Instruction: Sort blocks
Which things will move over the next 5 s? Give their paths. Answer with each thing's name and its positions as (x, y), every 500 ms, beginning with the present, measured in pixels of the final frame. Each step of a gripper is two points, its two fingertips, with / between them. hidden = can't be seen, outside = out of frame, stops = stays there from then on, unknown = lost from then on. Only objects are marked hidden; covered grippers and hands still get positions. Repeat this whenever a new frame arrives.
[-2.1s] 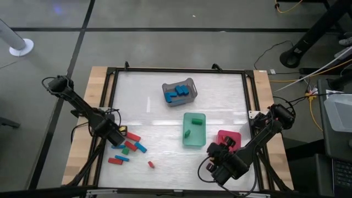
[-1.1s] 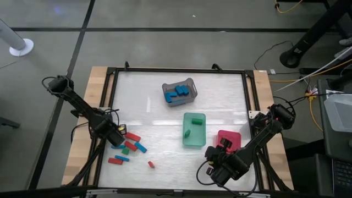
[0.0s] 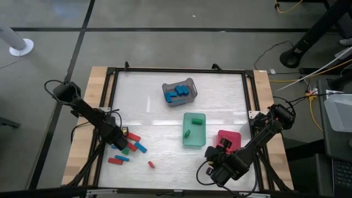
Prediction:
green notched block: hidden hidden (162, 125) (180, 119) (191, 120) (193, 121) (194, 121) (196, 134) (197, 137) stops
robot's left gripper: (109, 133)/(116, 133) (118, 133)/(122, 134) (152, 130)/(154, 131) (179, 120)/(181, 123) (189, 123)/(190, 126) (191, 126)/(192, 130) (191, 123)/(193, 127) (191, 124)/(192, 130) (157, 141)/(155, 148) (134, 135)/(132, 143) (134, 132)/(133, 139)
robot's right gripper: (210, 157)/(212, 152) (209, 158)/(212, 152) (206, 159)/(209, 153) (203, 162)/(206, 156) (203, 162)/(206, 156) (203, 162)/(206, 156) (203, 162)/(206, 156) (203, 162)/(206, 156) (202, 163)/(204, 157) stops

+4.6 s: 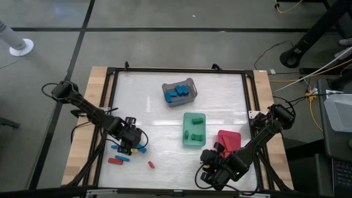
red rectangular block: hidden hidden hidden (138, 139) (150, 148) (158, 156) (159, 156) (160, 155) (163, 153) (165, 152) (183, 148)
robot's left gripper: (134, 133)/(132, 141) (134, 132)/(132, 139) (132, 133)/(131, 137) (137, 138)/(136, 141) (149, 144)/(147, 148) (159, 153)/(157, 158) (159, 153)/(156, 158) (161, 149)/(159, 154) (162, 148)/(160, 153) (163, 148)/(161, 153) (156, 143)/(153, 150)
robot's right gripper: (201, 163)/(203, 157) (200, 164)/(203, 158) (200, 163)/(203, 157) (192, 165)/(194, 158) (184, 165)/(184, 158) (172, 163)/(171, 157) (166, 156)/(164, 150) (165, 157)/(162, 151) (164, 153)/(162, 148) (165, 153)/(164, 150) (181, 151)/(180, 148)

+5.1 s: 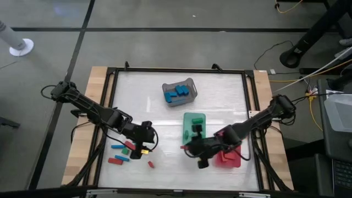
red rectangular block: (187, 147) hidden hidden hidden hidden hidden hidden (228, 154) stops
blue rectangular block: hidden (141, 147) hidden (141, 147) hidden hidden hidden (155, 142) (157, 144) (160, 146) (161, 147)
robot's left gripper: (154, 143)/(152, 150) (152, 148)/(149, 155) (146, 155)/(143, 162) (139, 148)/(137, 155) (143, 143)/(141, 149) (142, 145)/(141, 147) (145, 139)/(144, 142) (155, 141)/(154, 144) (158, 143)/(156, 147) (162, 146)/(160, 149) (162, 145)/(161, 149)
robot's right gripper: (186, 149)/(186, 146) (222, 144)/(222, 141) (226, 150)/(227, 147) (226, 151)/(227, 146) (222, 156)/(224, 148) (214, 157)/(216, 149) (199, 158)/(199, 149) (176, 155)/(174, 147) (165, 152)/(162, 144) (165, 153)/(162, 145) (162, 152)/(160, 148)

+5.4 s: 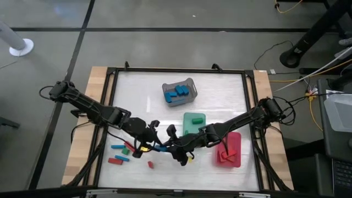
blue rectangular block: (161, 148) (162, 131) hidden hidden hidden (176, 89) stops
red rectangular block: (130, 147) (130, 147) (130, 147) (130, 147) (130, 147) (130, 147) (130, 148) hidden hidden (145, 153) (149, 160)
robot's left gripper: (163, 144)/(160, 149) (152, 131)/(149, 139) (133, 130)/(132, 138) (130, 134)/(129, 142) (135, 141)/(133, 149) (135, 142)/(132, 149) (136, 146)/(133, 153) (136, 148)/(134, 151) (141, 152)/(139, 155) (150, 152)/(148, 155) (154, 161)/(151, 165)
robot's right gripper: (162, 151)/(161, 148) (162, 137)/(161, 134) (168, 96)/(169, 94) (176, 87)/(178, 82) (171, 100)/(173, 94) (169, 121)/(170, 114) (170, 137)/(170, 130) (167, 148)/(166, 141) (166, 156)/(165, 149) (163, 155)/(163, 148) (151, 157)/(150, 149)

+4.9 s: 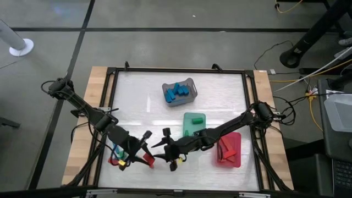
red rectangular block: (149, 159) (150, 162) (150, 160) (151, 158) (160, 146) hidden hidden hidden hidden hidden hidden
robot's left gripper: (154, 159)/(151, 163) (154, 162)/(151, 166) (155, 162)/(152, 166) (155, 162)/(151, 166) (156, 151)/(151, 160) (136, 138)/(132, 147) (122, 135)/(121, 143) (119, 135)/(118, 142) (117, 138)/(114, 145) (118, 140)/(113, 147) (115, 143)/(115, 144)
robot's right gripper: (153, 156)/(152, 148) (151, 164)/(148, 156) (150, 163)/(147, 155) (150, 162)/(149, 159) (156, 147)/(156, 145) (197, 131)/(198, 128) (221, 137)/(222, 134) (228, 146)/(229, 144) (229, 150)/(231, 145) (224, 151)/(227, 145) (221, 152)/(223, 146)

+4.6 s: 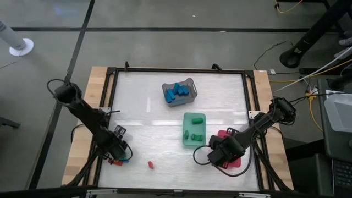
thin blue block: hidden hidden hidden (156, 124) (164, 110) (172, 95) (174, 93) stops
robot's left gripper: (118, 140)/(114, 146) (115, 143)/(115, 144) (126, 140)/(125, 141) (160, 119)/(160, 120) (170, 94)/(171, 96) (172, 90)/(173, 94) (166, 96)/(168, 102) (130, 137)/(130, 143) (122, 145)/(123, 151) (122, 151)/(123, 157) (123, 150)/(124, 156)
robot's right gripper: (224, 152)/(226, 146) (220, 151)/(222, 145) (214, 151)/(216, 145) (204, 151)/(206, 145) (198, 156)/(200, 150) (196, 153)/(199, 147) (196, 153)/(198, 147) (195, 155)/(197, 149) (193, 160)/(195, 154) stops

